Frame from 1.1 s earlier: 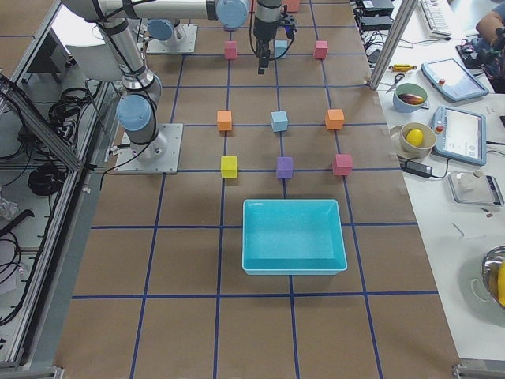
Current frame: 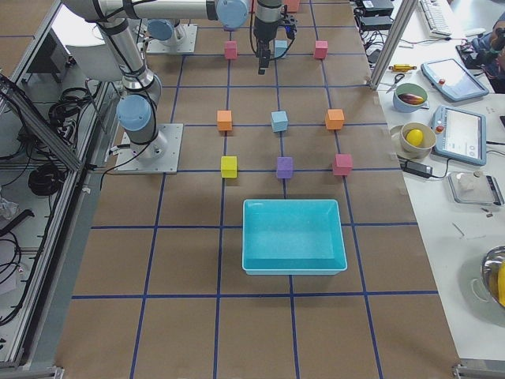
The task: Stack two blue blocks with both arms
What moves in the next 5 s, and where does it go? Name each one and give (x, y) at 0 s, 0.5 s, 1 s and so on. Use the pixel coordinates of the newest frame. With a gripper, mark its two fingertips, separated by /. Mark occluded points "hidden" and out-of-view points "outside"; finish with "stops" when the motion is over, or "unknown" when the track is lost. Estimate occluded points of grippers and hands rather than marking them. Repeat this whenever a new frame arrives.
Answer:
light blue block: (279, 121) (279, 121) (279, 121) (279, 121) (279, 118) (279, 114) (273, 101) (259, 77) (257, 77) (253, 80) (251, 82)
left gripper: (261, 74)/(262, 69) (274, 93)/(275, 88) (286, 112)/(287, 105) (284, 122)/(285, 115) (282, 120)/(283, 113) (279, 118)/(281, 111) (271, 105)/(274, 99) (256, 81)/(260, 76) stops
right gripper: outside outside outside (274, 18)/(274, 13) (277, 28)/(277, 23) (281, 39)/(281, 34) (283, 47)/(283, 42) (282, 51)/(282, 45) (283, 51)/(283, 45) (283, 48)/(283, 43) (279, 48)/(279, 43)

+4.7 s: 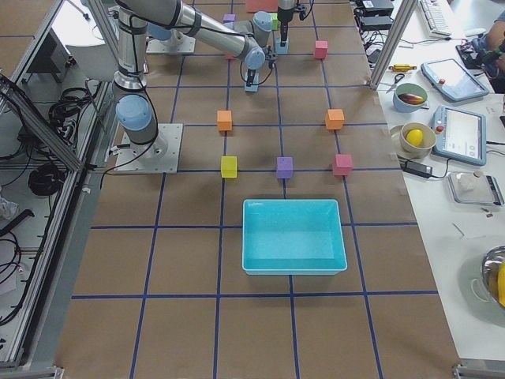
light blue block: (282, 46) (274, 48) (267, 51) (260, 54) (255, 63) (253, 68) stops
left gripper: (249, 86)/(252, 80) (260, 82)/(263, 76) (272, 77)/(274, 72) (284, 73)/(285, 68) (282, 77)/(283, 73) (280, 79)/(280, 74) (277, 77)/(278, 72) (274, 75)/(275, 70) stops
right gripper: (283, 47)/(283, 42) (276, 50)/(276, 45) (269, 53)/(269, 48) (262, 56)/(262, 50) (256, 65)/(257, 60) (254, 70)/(255, 64) (255, 72)/(255, 65) (255, 73)/(256, 66) outside outside outside

